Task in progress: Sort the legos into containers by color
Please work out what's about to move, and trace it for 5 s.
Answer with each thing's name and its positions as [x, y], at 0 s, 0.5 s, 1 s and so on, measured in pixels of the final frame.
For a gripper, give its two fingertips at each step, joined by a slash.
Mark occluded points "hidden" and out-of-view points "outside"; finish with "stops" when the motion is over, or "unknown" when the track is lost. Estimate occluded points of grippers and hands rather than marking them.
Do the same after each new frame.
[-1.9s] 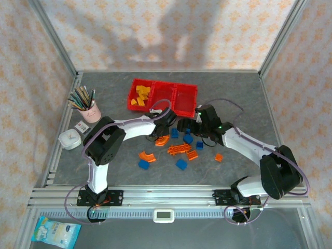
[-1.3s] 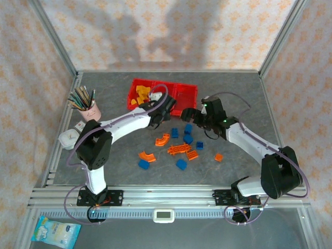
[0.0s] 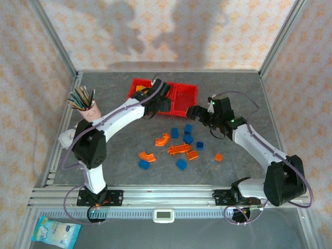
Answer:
orange curved brick: [162, 140] [162, 140] [162, 140] [162, 140] [162, 140] [162, 140] [162, 140] [160, 139] [157, 125] [160, 100] [162, 97]
robot's left gripper: [155, 103]/[166, 104] [159, 126]/[172, 130] [162, 131]/[174, 134] [162, 132]/[173, 135] [159, 133]/[171, 137] [159, 135]/[170, 139] [161, 135]/[170, 140] [161, 136]/[167, 138] [156, 116]/[163, 117] [158, 88]/[166, 87] [156, 91]/[167, 90]
robot's right gripper: [188, 113]/[203, 119] [187, 128]/[202, 133] [188, 128]/[203, 134] [188, 128]/[203, 134] [188, 128]/[203, 134] [188, 128]/[203, 134] [188, 129]/[203, 134] [188, 128]/[203, 134] [188, 119]/[202, 126] [190, 110]/[204, 117] [190, 110]/[204, 117]

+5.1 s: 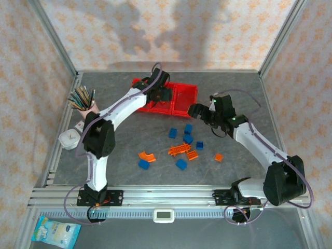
long orange lattice piece: [179, 149] [179, 149] [179, 149] [179, 149] [179, 150] [179, 148] [173, 132] [164, 96] [163, 101] stops
robot's left gripper: [157, 95]/[168, 95] [164, 130]/[176, 135] [172, 142]/[183, 150] [173, 142]/[182, 151] [175, 143]/[182, 151] [178, 146]/[182, 151] [170, 125]/[175, 128] [161, 86]/[166, 86] [159, 87]/[169, 87] [170, 117]/[182, 121] [180, 143]/[191, 152]
robot's right gripper: [190, 111]/[205, 118] [194, 129]/[209, 136] [197, 134]/[212, 141] [197, 134]/[212, 141] [198, 134]/[212, 141] [198, 134]/[212, 141] [195, 123]/[209, 130] [189, 112]/[203, 119] [190, 110]/[204, 117] [199, 122]/[214, 129] [206, 140]/[221, 149]

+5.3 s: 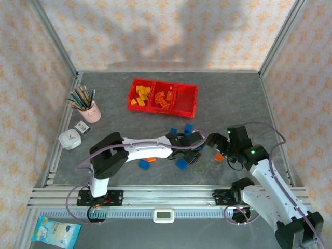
robot's left gripper: [185, 146]/[195, 156] [189, 151]/[195, 157] [186, 143]/[191, 147] [161, 94]/[166, 94] [160, 90]/[169, 90] [150, 104]/[162, 104] [137, 143]/[153, 145] [140, 150]/[155, 153] [143, 149]/[155, 152] stops
robot's right gripper: [209, 141]/[224, 151] [210, 142]/[225, 152] [210, 137]/[225, 147] [198, 124]/[212, 132] [194, 117]/[208, 124] [191, 120]/[206, 126] [187, 140]/[202, 144] stops

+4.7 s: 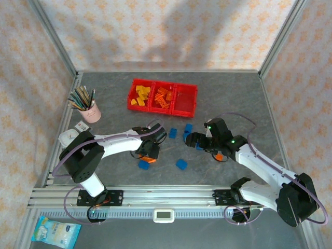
orange curved brick: [147, 158] [147, 158] [147, 158] [149, 156] [149, 156] [149, 156] [149, 156] [156, 129] [163, 103] [165, 95] [165, 95]
robot's left gripper: [144, 151]/[154, 154] [144, 151]/[153, 153] [144, 150]/[153, 153] [145, 146]/[155, 148] [137, 151]/[151, 149] [142, 153]/[151, 150] [144, 152]/[149, 151] [147, 117]/[152, 115] [156, 90]/[162, 90] [155, 85]/[167, 84] [189, 126]/[203, 128]
robot's right gripper: [187, 142]/[203, 146] [188, 141]/[203, 146] [188, 141]/[203, 145] [187, 140]/[203, 145] [187, 140]/[202, 144] [186, 141]/[202, 144] [186, 140]/[202, 143] [196, 123]/[211, 129] [200, 112]/[214, 120] [204, 109]/[219, 117] [220, 118]/[235, 129]

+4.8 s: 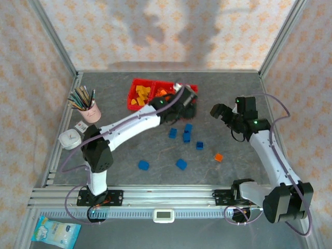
small orange square brick: [218, 157] hidden hidden hidden hidden hidden hidden hidden [166, 105] stops
robot's left gripper: [178, 106]/[191, 107] [206, 143]/[219, 145] [213, 153]/[225, 156] [213, 154]/[222, 157] [214, 153]/[220, 154] [186, 112]/[192, 112] [154, 93]/[160, 93] [157, 89]/[167, 88] [153, 108]/[170, 108] [157, 129]/[174, 128] [156, 129]/[174, 127]
robot's right gripper: [214, 112]/[229, 121] [229, 124]/[242, 137] [233, 122]/[245, 135] [231, 122]/[243, 136] [230, 122]/[241, 135] [220, 114]/[233, 125] [192, 112]/[206, 120] [190, 110]/[205, 117] [197, 125]/[215, 131] [195, 136]/[211, 140] [196, 142]/[206, 143]

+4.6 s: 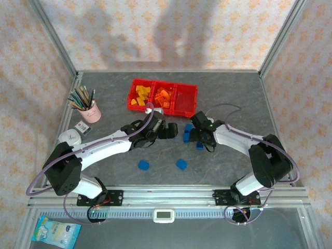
blue brick: [187, 137] [187, 137] [187, 137] [187, 137] [187, 137] [187, 137] [187, 137] [186, 135] [186, 127] [184, 99] [179, 98]
small blue square brick: [200, 145] hidden hidden hidden [185, 99] hidden [190, 97] [190, 97] [190, 97] hidden [190, 97]
robot's left gripper: [157, 129]/[174, 128] [156, 129]/[174, 127] [154, 126]/[172, 123] [145, 110]/[162, 104] [143, 109]/[160, 103] [143, 117]/[160, 112] [143, 128]/[159, 123] [142, 127]/[158, 122] [142, 123]/[158, 118] [141, 110]/[158, 104] [143, 108]/[159, 103]
robot's right gripper: [194, 138]/[209, 141] [197, 143]/[205, 144] [196, 133]/[202, 134] [186, 100]/[192, 100] [182, 88]/[191, 88] [184, 108]/[197, 109] [183, 131]/[197, 131] [183, 135]/[190, 134] [182, 120]/[187, 120] [182, 93]/[187, 94] [180, 90]/[188, 91]

